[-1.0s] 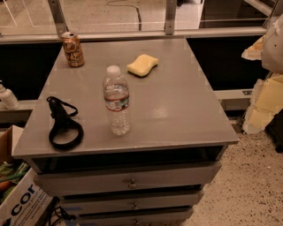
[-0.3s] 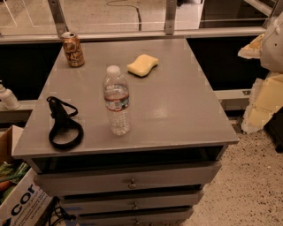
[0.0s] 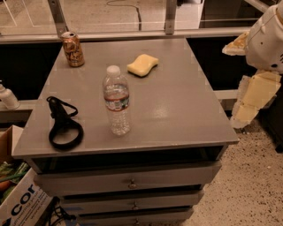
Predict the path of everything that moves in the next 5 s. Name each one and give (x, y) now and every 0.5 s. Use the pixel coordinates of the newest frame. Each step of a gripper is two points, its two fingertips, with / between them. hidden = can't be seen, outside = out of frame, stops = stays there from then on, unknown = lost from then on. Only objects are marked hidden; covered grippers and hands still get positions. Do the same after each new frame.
robot gripper: (223, 50)/(236, 125) (199, 47)/(213, 114) (180, 44)/(190, 103) (169, 47)/(180, 103) (159, 50)/(169, 103) (151, 51)/(161, 100) (143, 48)/(151, 94) (137, 45)/(143, 89) (137, 42)/(142, 87) (154, 41)/(158, 87) (169, 41)/(172, 88)

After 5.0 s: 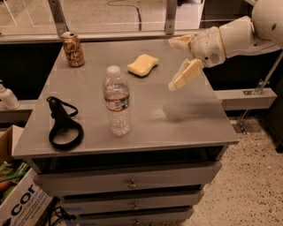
robot gripper: (169, 41)/(172, 88) (169, 40)/(170, 87) (168, 38)/(166, 83) (172, 32)/(162, 73) (174, 32)/(158, 68) (173, 35)/(157, 70) (172, 35)/(154, 69) (170, 38)/(151, 69) (171, 45)/(149, 75) (169, 45)/(147, 74) (166, 41)/(143, 69)

